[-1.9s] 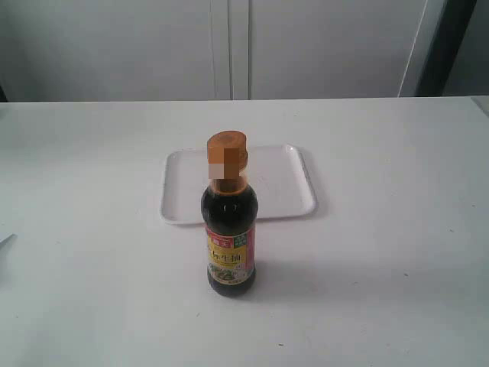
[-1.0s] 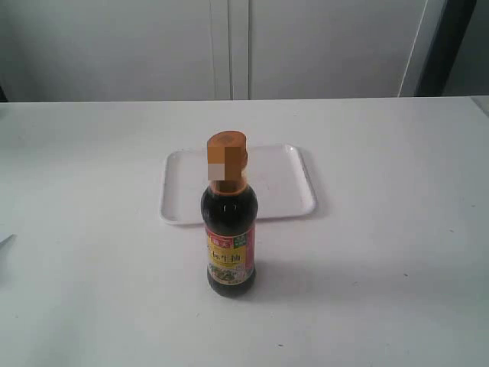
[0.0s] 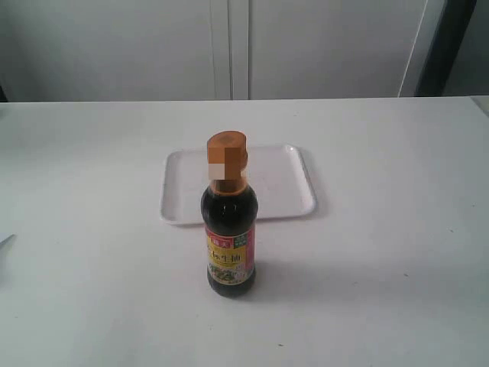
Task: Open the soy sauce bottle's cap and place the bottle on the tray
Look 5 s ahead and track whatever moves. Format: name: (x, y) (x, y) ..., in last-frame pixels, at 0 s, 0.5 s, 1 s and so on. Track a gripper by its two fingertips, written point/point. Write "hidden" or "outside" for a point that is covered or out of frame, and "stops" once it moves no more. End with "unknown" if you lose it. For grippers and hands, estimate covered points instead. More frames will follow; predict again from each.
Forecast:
robot's left gripper: outside (51, 77)/(53, 78) (127, 103)/(129, 105) (157, 90)/(193, 148) (194, 112)/(232, 173) (212, 136)/(253, 189) (231, 156)/(273, 205) (230, 177)/(271, 224) (237, 189)/(278, 235) (247, 197)/(276, 231) (248, 198)/(276, 231)

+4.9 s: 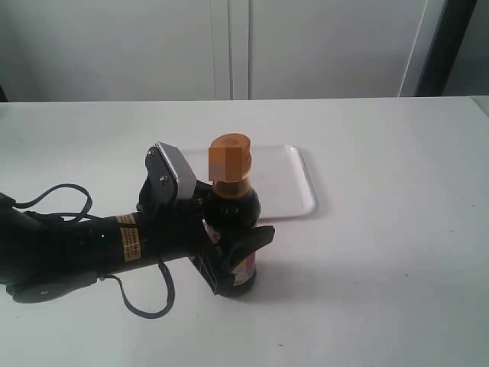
robot's right gripper: outside outside outside outside (398, 129)/(398, 129) (312, 152)/(312, 152) (285, 162)/(285, 162) (274, 169)/(274, 169) (264, 152)/(264, 152) (263, 165)/(263, 165) (262, 168)/(262, 168)

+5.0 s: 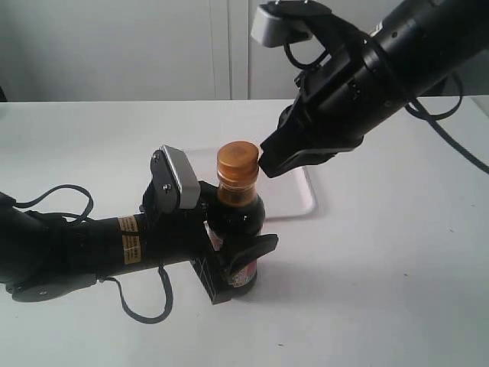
soy sauce bottle with orange flip cap: (235, 221) (235, 221) (235, 220) (235, 219) (235, 219) (233, 220) (232, 218) (227, 183) (222, 140) (220, 135) (228, 132)
robot's left gripper: (253, 200)/(279, 239) (253, 200)/(279, 239) (252, 199)/(278, 238) (252, 200)/(278, 239) (252, 200)/(278, 239) (250, 200)/(276, 239) (250, 200)/(276, 240) (238, 172)/(269, 206) (230, 108)/(268, 132) (223, 113)/(262, 134) (233, 107)/(271, 125)
robot's right gripper: (262, 168)/(262, 168) (261, 180)/(261, 180) (250, 169)/(250, 169) (223, 54)/(223, 54) (258, 78)/(258, 78) (360, 66)/(360, 66) (394, 77)/(394, 77) (390, 151)/(390, 151) (384, 158)/(384, 158) stops

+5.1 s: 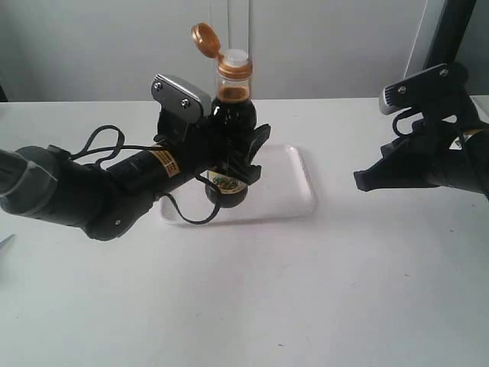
soy sauce bottle with orange flip cap: (230, 130) (230, 127) (226, 130) (225, 134) stops
robot's left gripper: (233, 107)/(271, 124) (231, 105)/(269, 117) (231, 105)/(269, 116) (223, 111)/(260, 121) (222, 110)/(259, 121) (222, 112)/(259, 122) (212, 96)/(264, 108) (205, 76)/(261, 85) (197, 38)/(258, 48) (191, 23)/(254, 32) (173, 14)/(240, 28)

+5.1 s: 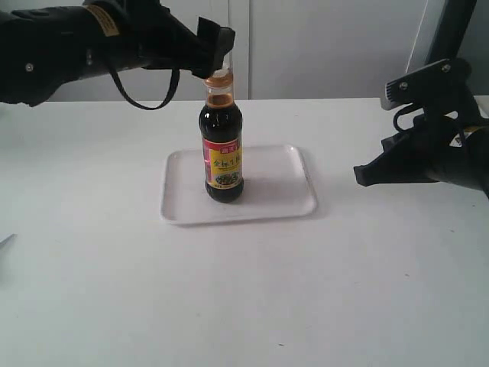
robot's left gripper: (171, 20)/(234, 34) (180, 52)/(184, 53) (154, 121)/(156, 122) (144, 151)/(146, 154) (59, 132)/(62, 134) outside outside outside outside outside outside
robot's right gripper: (384, 147)/(384, 147) (380, 149)/(380, 149) (369, 152)/(369, 152) (411, 180)/(411, 180) (485, 151)/(485, 151) outside outside outside stops

